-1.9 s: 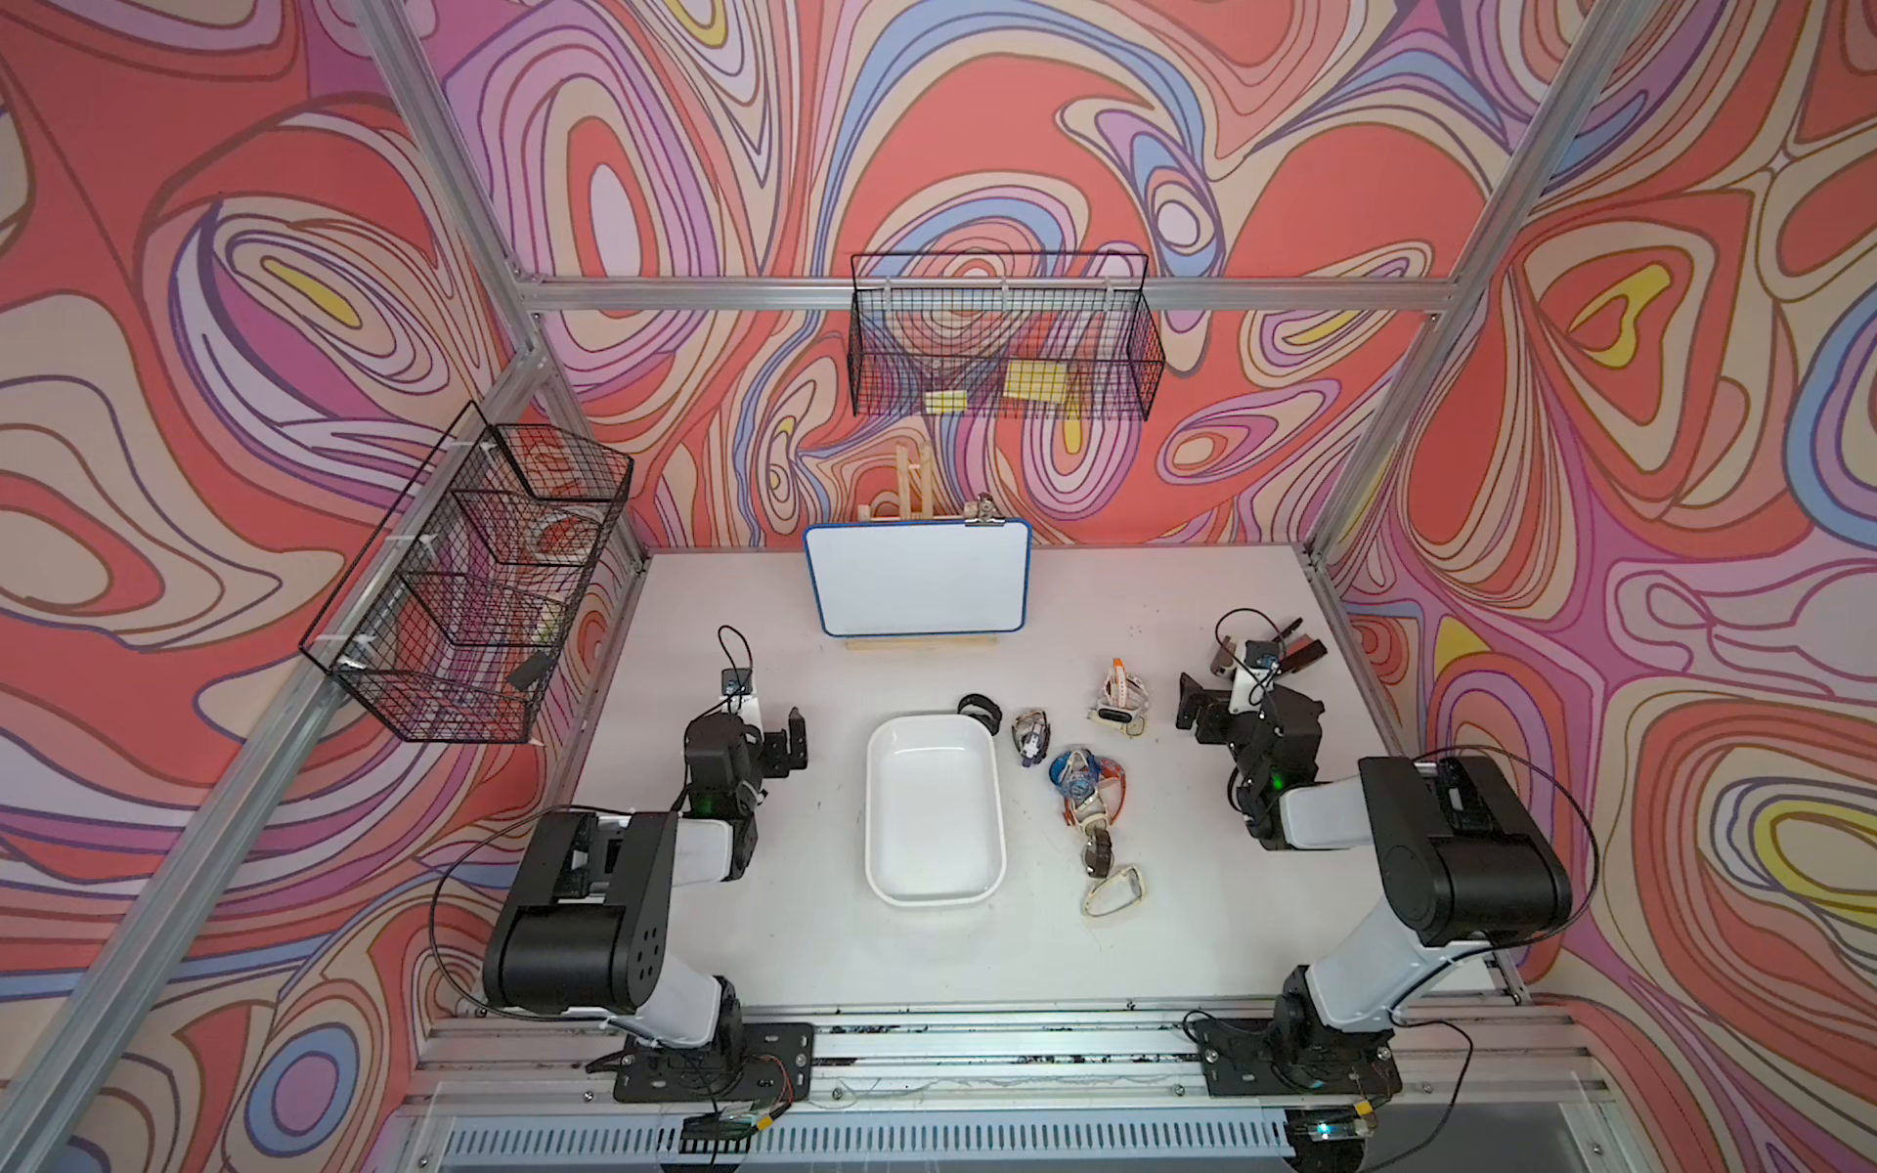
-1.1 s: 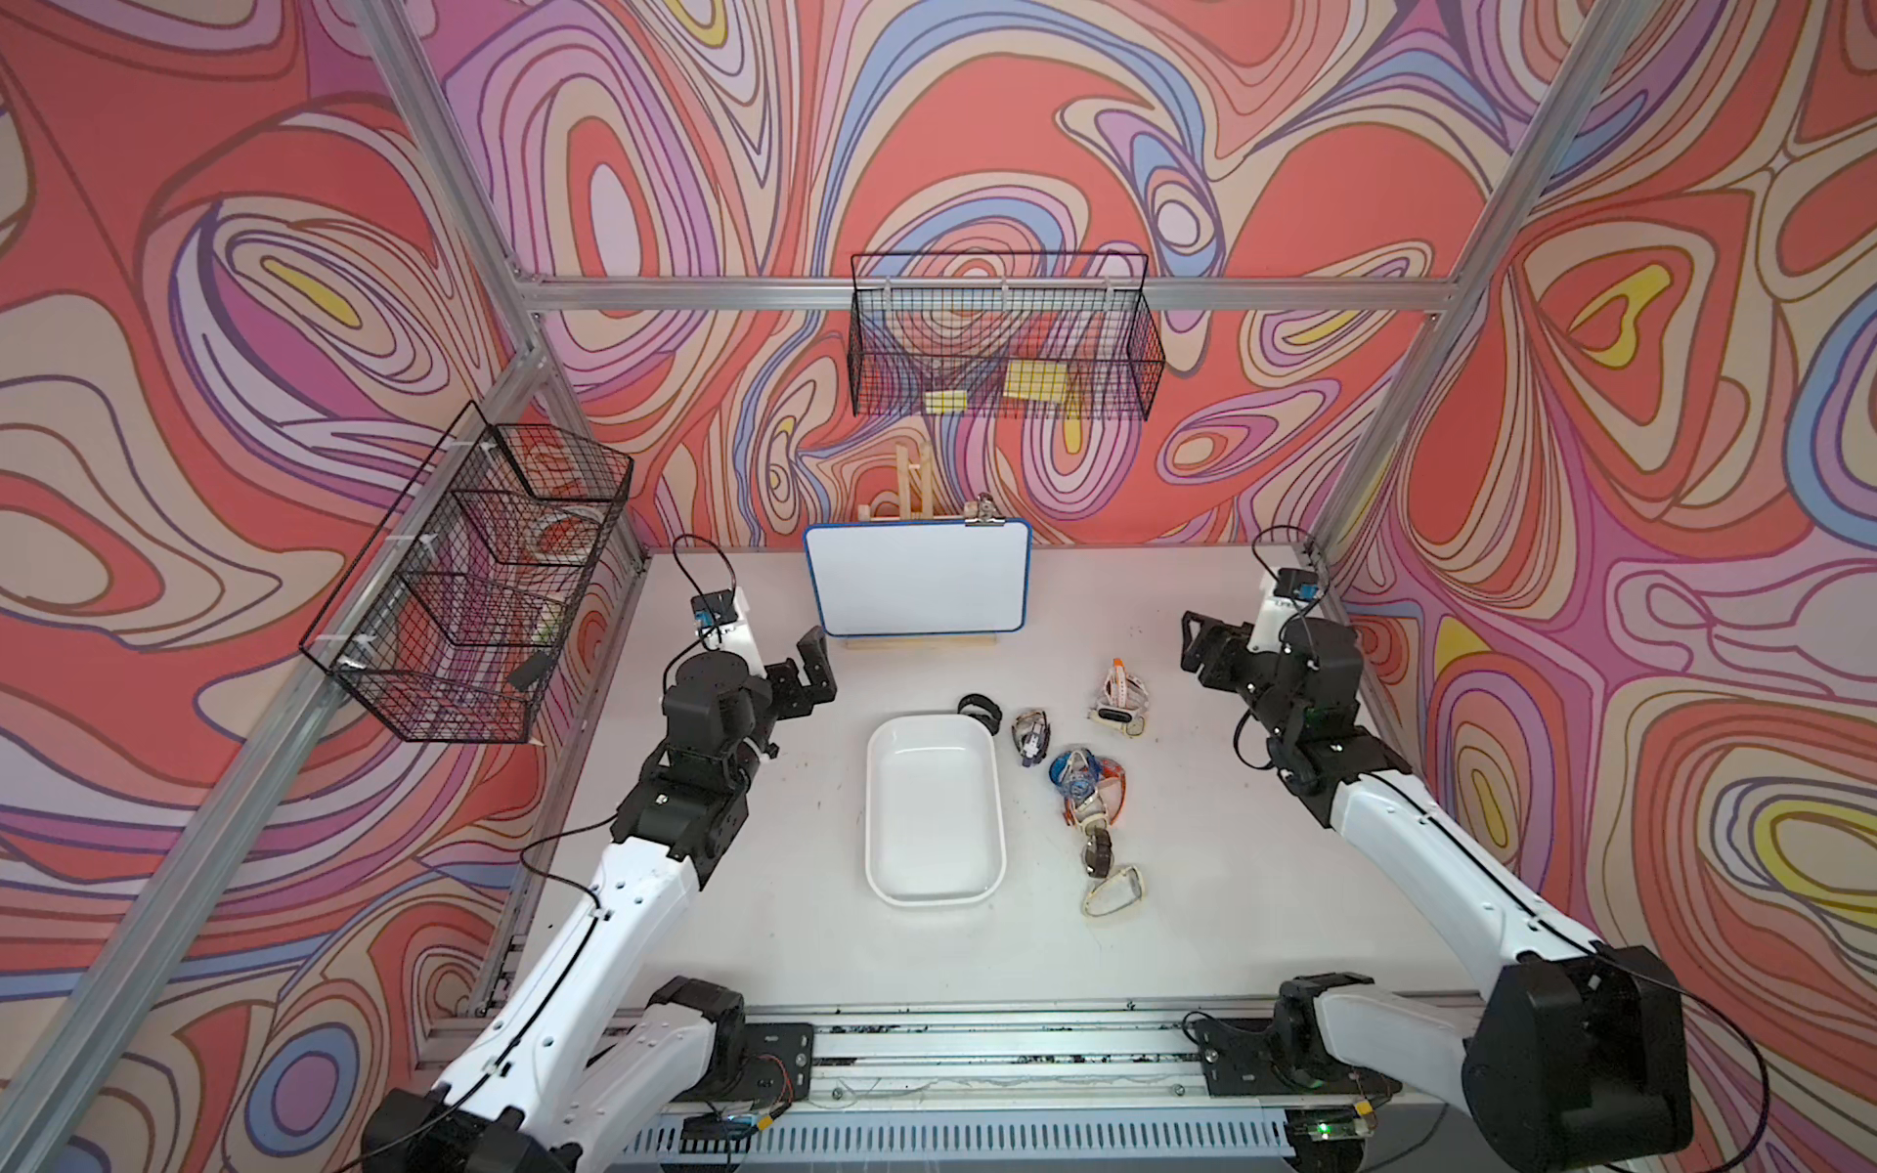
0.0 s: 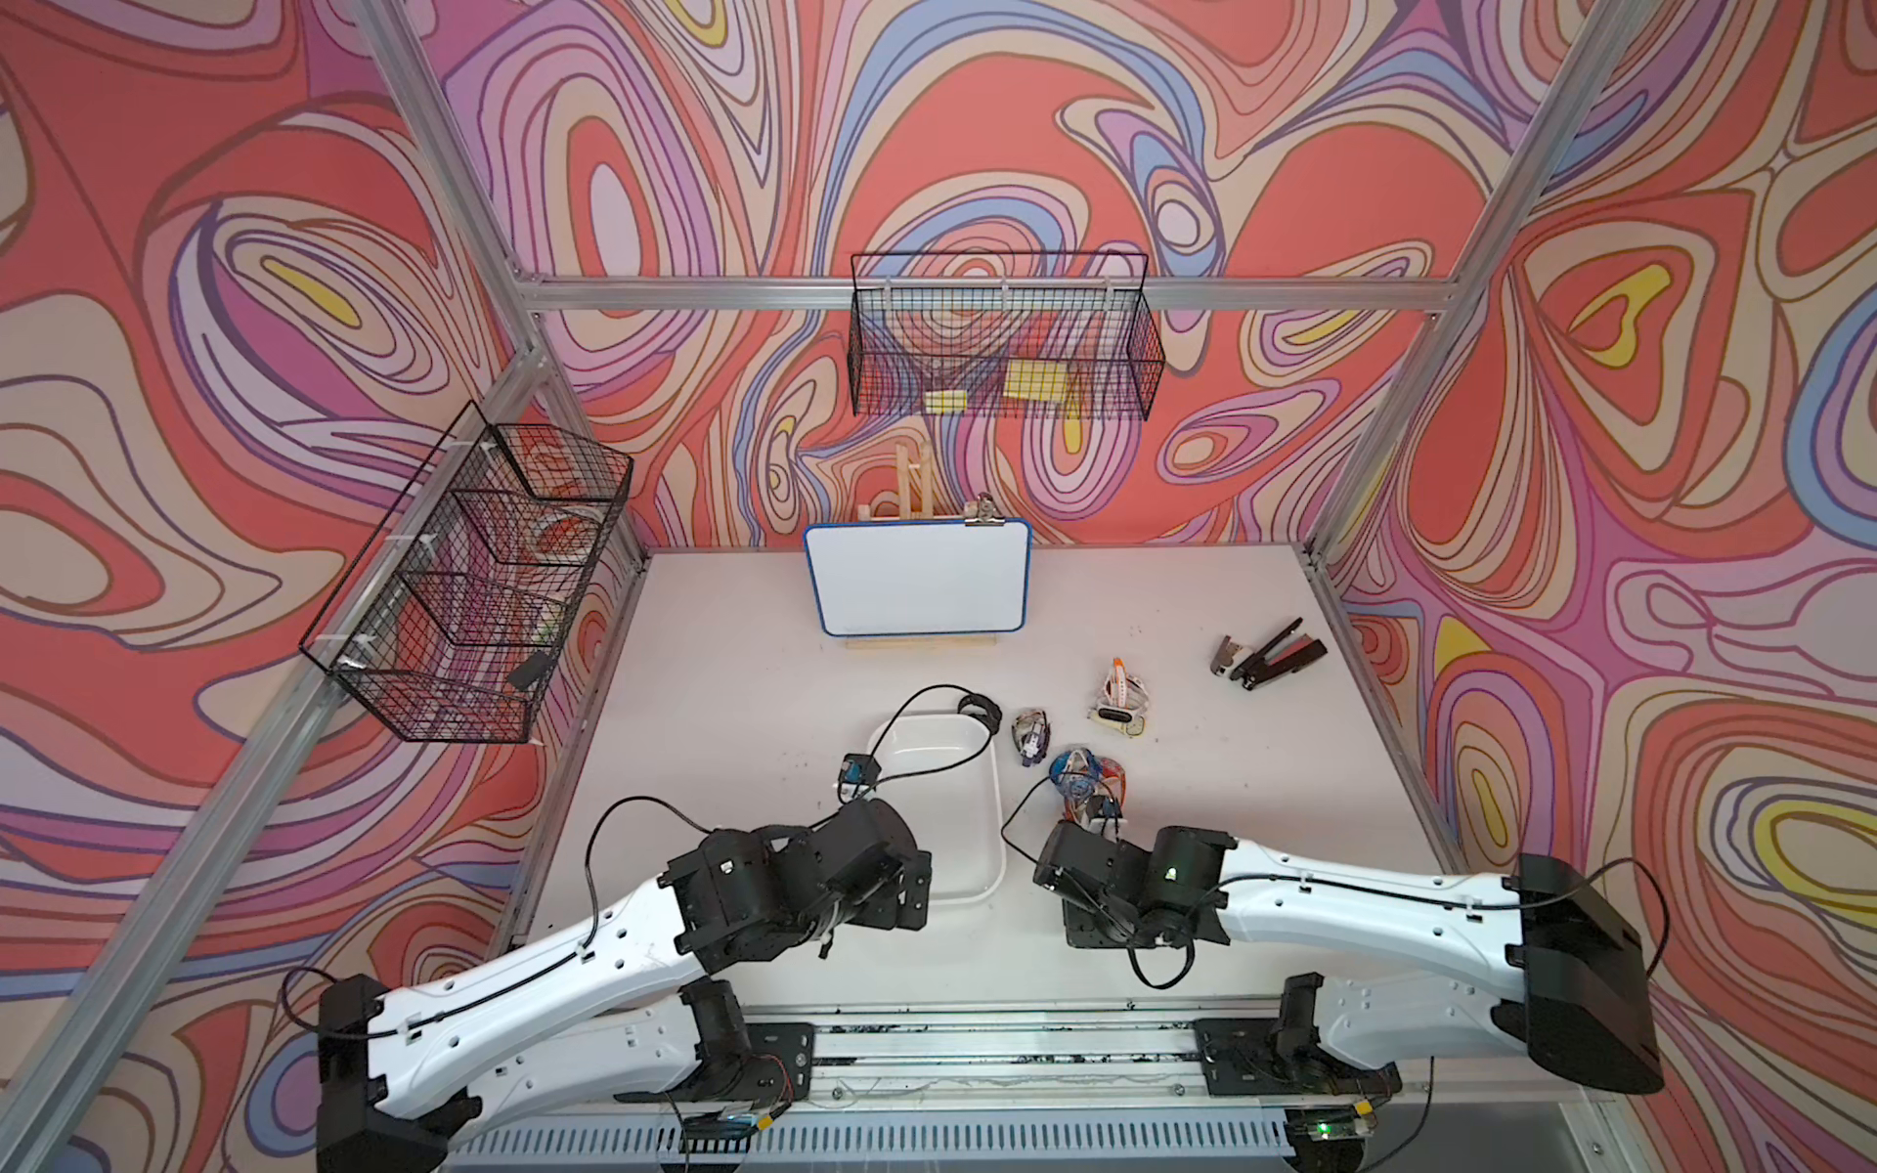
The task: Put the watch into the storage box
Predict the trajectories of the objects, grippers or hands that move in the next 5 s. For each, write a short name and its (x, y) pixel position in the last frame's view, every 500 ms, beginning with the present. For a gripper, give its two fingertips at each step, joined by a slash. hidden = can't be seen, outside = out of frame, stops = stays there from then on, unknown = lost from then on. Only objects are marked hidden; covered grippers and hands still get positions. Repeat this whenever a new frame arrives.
robot's left gripper: (844, 864)/(928, 876) (835, 865)/(918, 876) (830, 867)/(912, 877) (831, 867)/(911, 877) (832, 867)/(913, 877) (831, 867)/(911, 876) (829, 864)/(908, 873) (823, 856)/(904, 859) (792, 843)/(868, 828) (785, 848)/(861, 840) (815, 841)/(887, 837)
robot's right gripper: (1074, 918)/(1105, 918) (1068, 905)/(1096, 906) (1070, 896)/(1096, 896) (1073, 892)/(1094, 893) (1085, 897)/(1108, 897) (1084, 907)/(1107, 907) (1088, 909)/(1090, 909) (1070, 849)/(1073, 849) (938, 820)/(940, 819) (930, 799)/(932, 798) (919, 803)/(958, 795)

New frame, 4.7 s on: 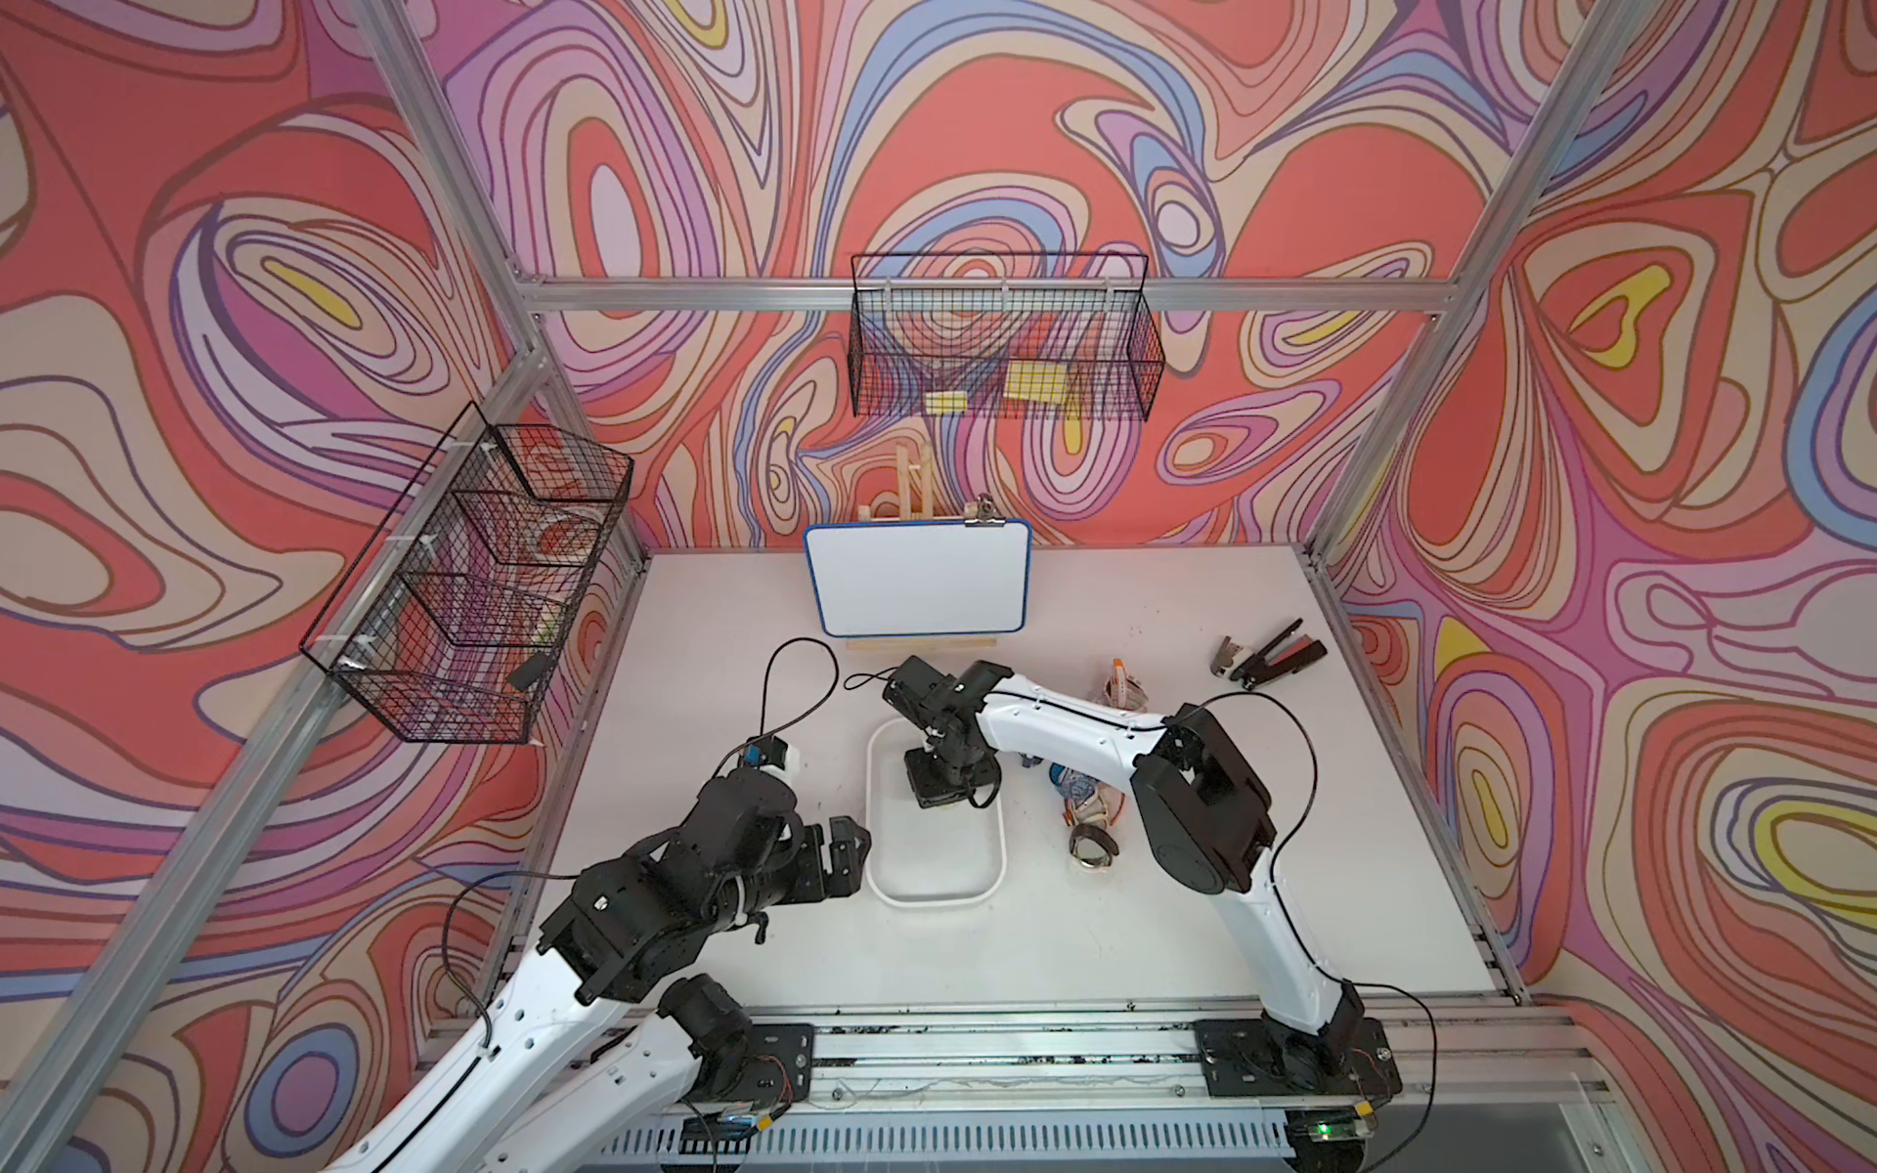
dark brown watch: (1091, 845) (1091, 845) (1091, 845) (1091, 845) hidden hidden hidden hidden hidden (942, 792) (918, 783)
robot's left gripper: (793, 846)/(868, 839) (837, 831)/(906, 829) (1012, 861)/(1072, 852) (1071, 870)/(1109, 841) (1079, 871)/(1109, 843) (1100, 846)/(1122, 826) (1103, 841)/(1112, 834) (1096, 837)/(1104, 833) (1058, 801)/(1067, 801) (962, 791)/(967, 794) (935, 784)/(939, 787)
robot's right gripper: (937, 800)/(940, 799) (917, 761)/(961, 757) (1098, 735)/(1140, 753) (1109, 731)/(1150, 748) (1112, 738)/(1153, 753) (1114, 751)/(1153, 765) stops

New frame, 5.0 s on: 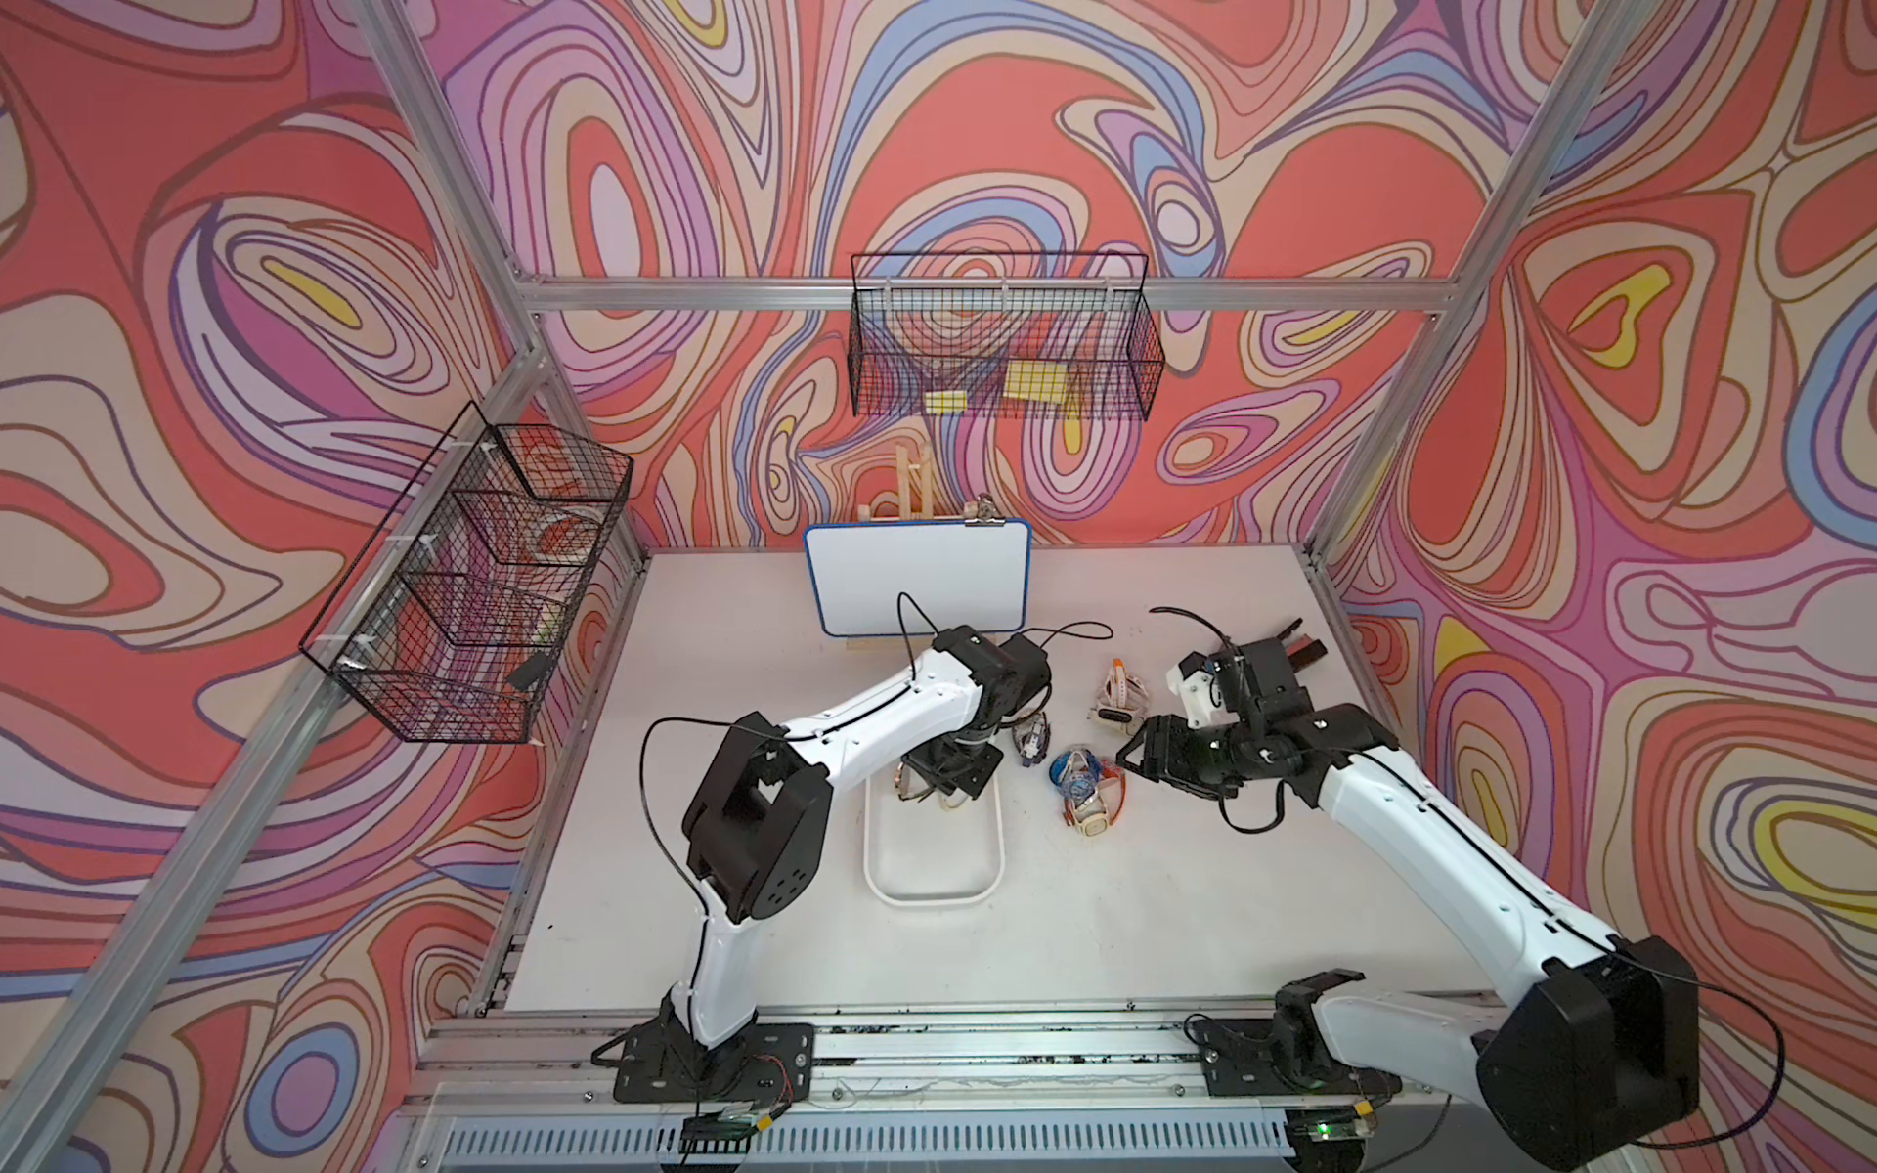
orange watch: (1097, 795) (1097, 795) (1097, 795) (1097, 795) (1097, 795) (1097, 795) (1104, 787) (1112, 780) (1061, 770) (996, 777) (944, 826)
robot's left gripper: (935, 784)/(939, 787) (924, 788)/(928, 791) (911, 783)/(946, 808) (909, 739)/(968, 759) (912, 805)/(971, 815) (905, 799)/(963, 808) (900, 803)/(957, 812) (898, 806)/(955, 816) (895, 811)/(952, 820) (863, 798)/(914, 802) (838, 809)/(888, 811)
robot's right gripper: (1118, 759)/(1155, 772) (1118, 763)/(1154, 776) (1118, 763)/(1154, 776) (1118, 767)/(1152, 779) (1121, 786)/(1141, 794) (1112, 788)/(1129, 793) (1120, 791)/(1125, 793) (1141, 779)/(1146, 781) (1145, 741)/(1150, 742) (1014, 773)/(1020, 773) (960, 829)/(965, 828)

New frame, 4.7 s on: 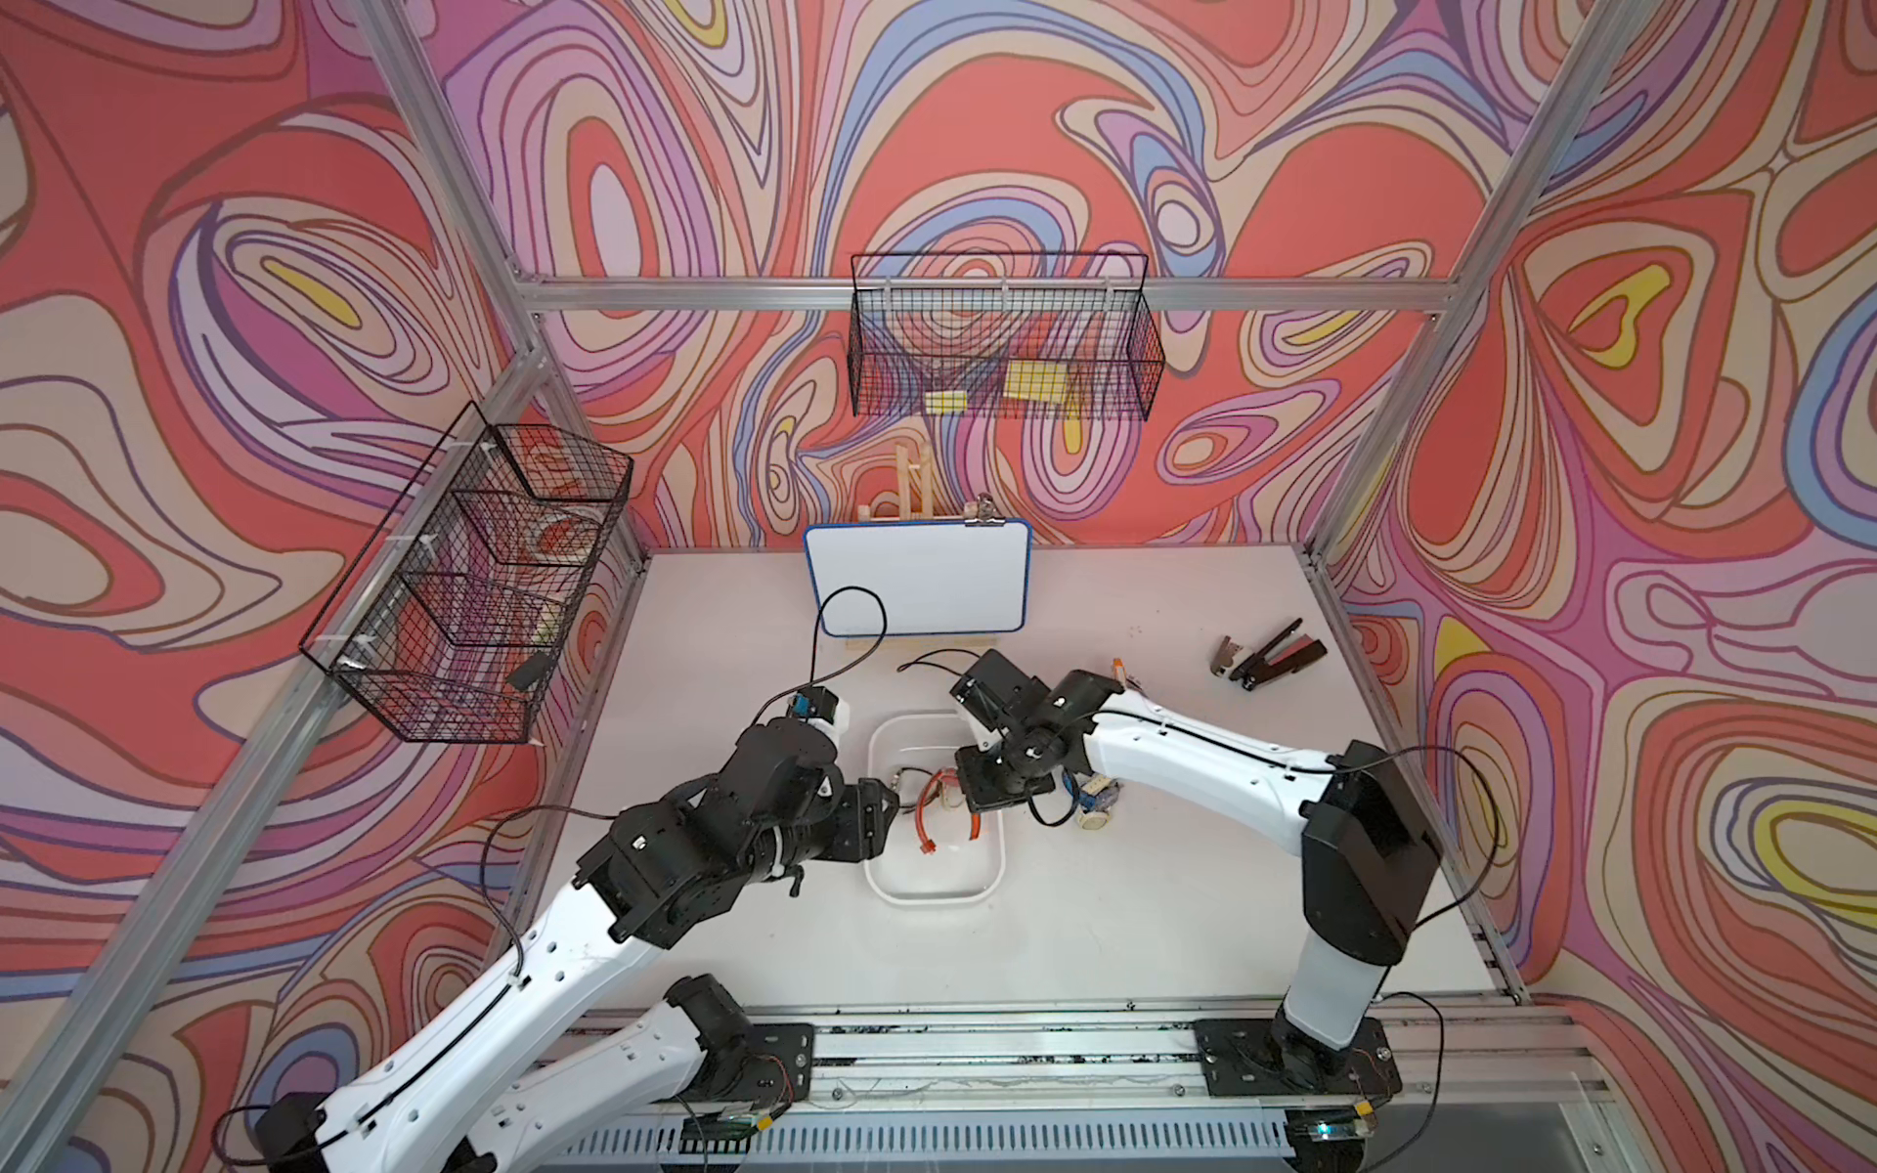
orange watch: (947, 806) (942, 839) stops
robot's left gripper: (847, 800)/(897, 802) (837, 812)/(887, 814) (837, 818)/(887, 820) (843, 818)/(894, 820) (915, 804)/(964, 808) (1030, 778)/(1072, 780) (1054, 764)/(1094, 766) (1056, 767)/(1087, 770) (1056, 772)/(1081, 775) (1068, 771)/(1073, 772) (1078, 769)/(1083, 769)
robot's right gripper: (971, 798)/(976, 797) (963, 827)/(967, 826) (967, 835)/(972, 833) (950, 817)/(980, 811) (1059, 739)/(1108, 749) (1151, 740)/(1207, 765) (1160, 763)/(1226, 793) (1157, 765)/(1222, 794) (1149, 762)/(1208, 788) stops

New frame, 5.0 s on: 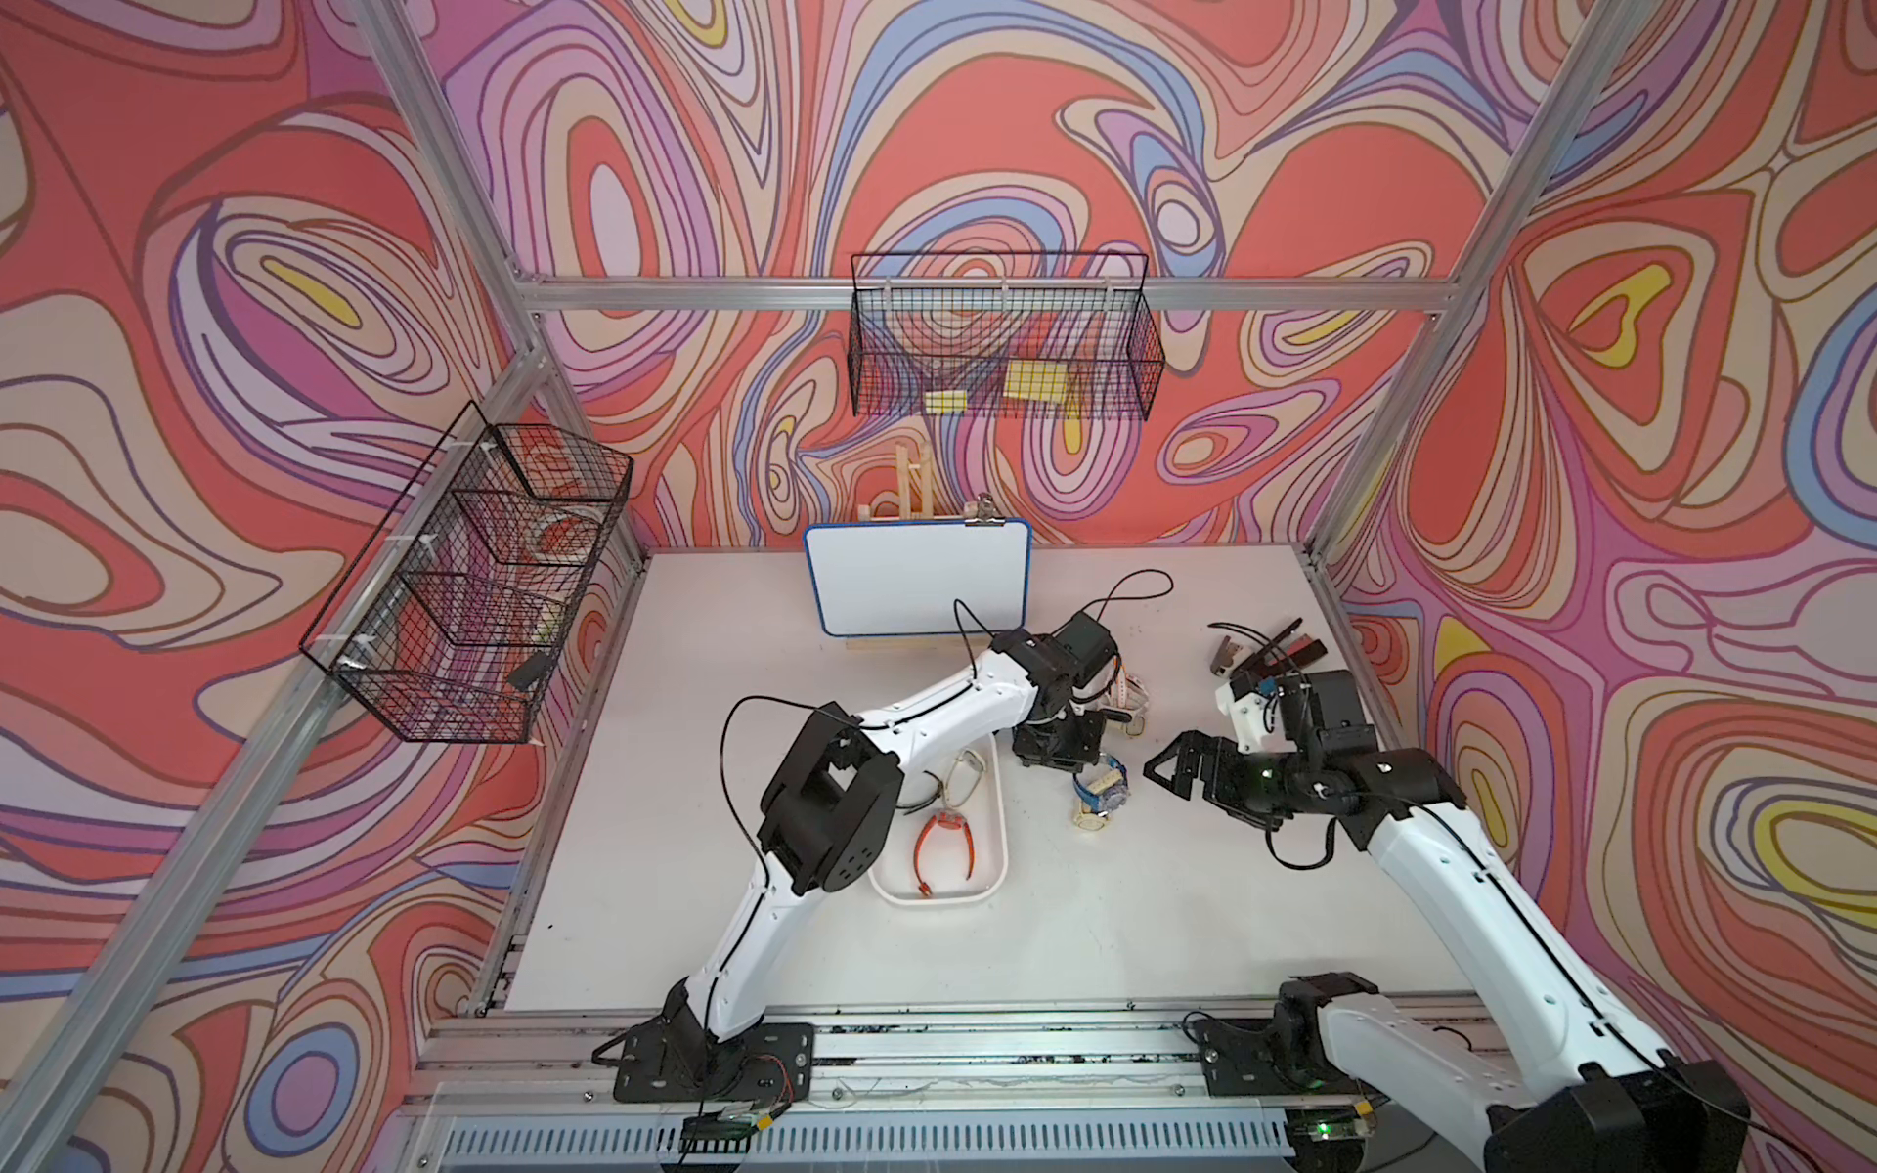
blue watch: (1100, 783) (1112, 781) (1108, 775) (1110, 777) (1115, 779) (1117, 779) (1118, 777) (1122, 777) (1120, 770) (1100, 759) (1046, 761)
robot's left gripper: (1078, 769)/(1083, 769) (1092, 760)/(1097, 761) (1080, 771)/(1085, 771) (1089, 767)/(1093, 767) (1092, 774)/(1097, 773) (1092, 774)/(1096, 773) (1099, 775)/(1103, 774) (1102, 778)/(1106, 777) (1096, 774)/(1100, 773) (1081, 756)/(1085, 755) (1032, 741)/(1036, 741)
robot's right gripper: (1147, 770)/(1205, 794) (1149, 770)/(1208, 794) (1149, 805)/(1189, 832) (1138, 811)/(1170, 842) (1128, 803)/(1157, 836) (1122, 794)/(1149, 827) (1122, 792)/(1150, 831) (1116, 791)/(1143, 833) (1108, 789)/(1142, 824) (1122, 804)/(1165, 841) (1120, 788)/(1167, 806)

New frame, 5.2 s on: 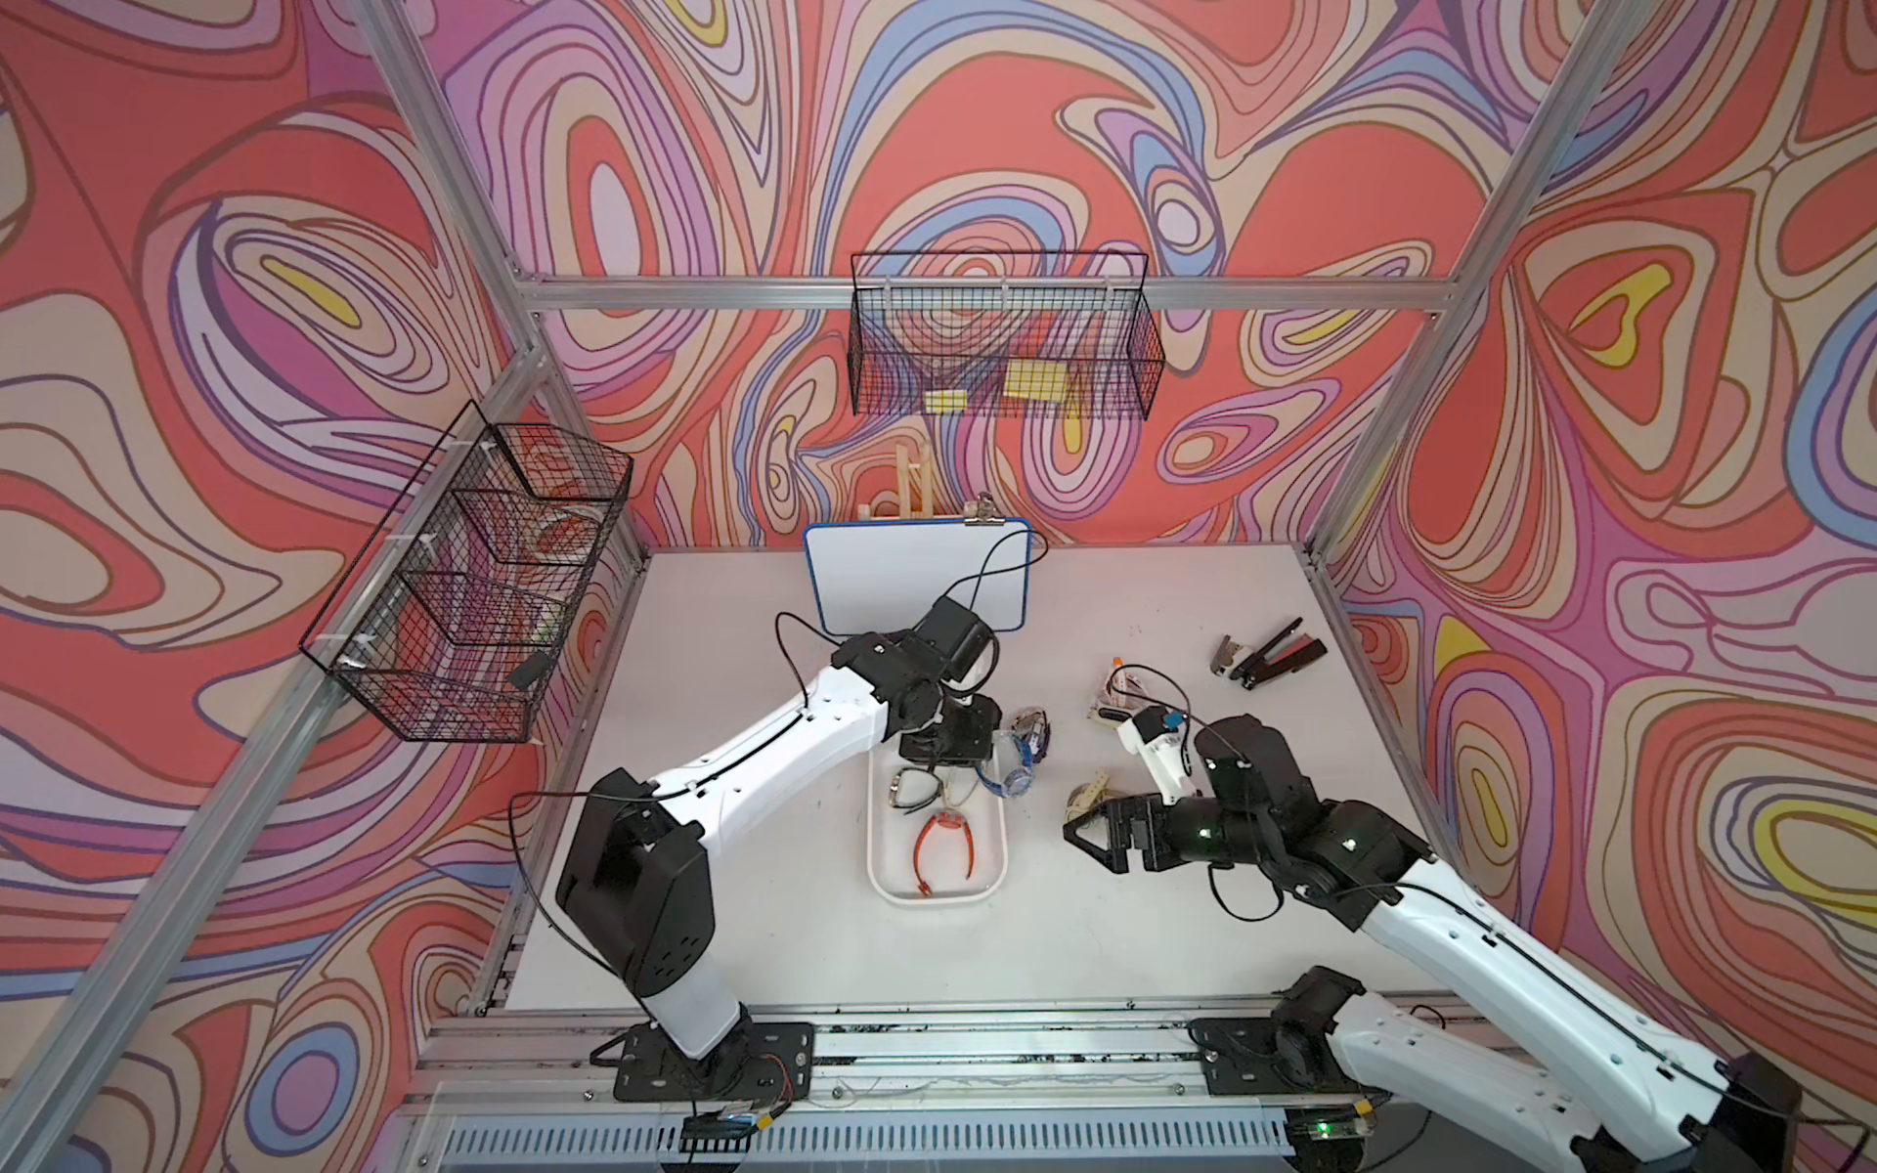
blue watch: (1006, 768) (935, 847) (915, 862) (909, 865) (900, 868) (900, 870) (900, 871) hidden hidden hidden hidden
robot's left gripper: (977, 756)/(981, 756) (905, 833)/(910, 833) (887, 845)/(892, 845) (883, 847)/(887, 848) (876, 838)/(907, 843) (906, 807)/(957, 816) (979, 841)/(1049, 888) (976, 850)/(1046, 904) (972, 845)/(1044, 898) (966, 840)/(1038, 892) (956, 838)/(1029, 889)
robot's right gripper: (1065, 833)/(1117, 822) (1016, 874)/(1073, 839) (1015, 867)/(1074, 832) (1015, 860)/(1074, 826) (1012, 857)/(1073, 825) (1033, 832)/(1101, 821) (1073, 796)/(1125, 818) (1065, 791)/(1103, 810) (1072, 783)/(1103, 799) (1076, 779)/(1092, 787) (1079, 758)/(1084, 760)

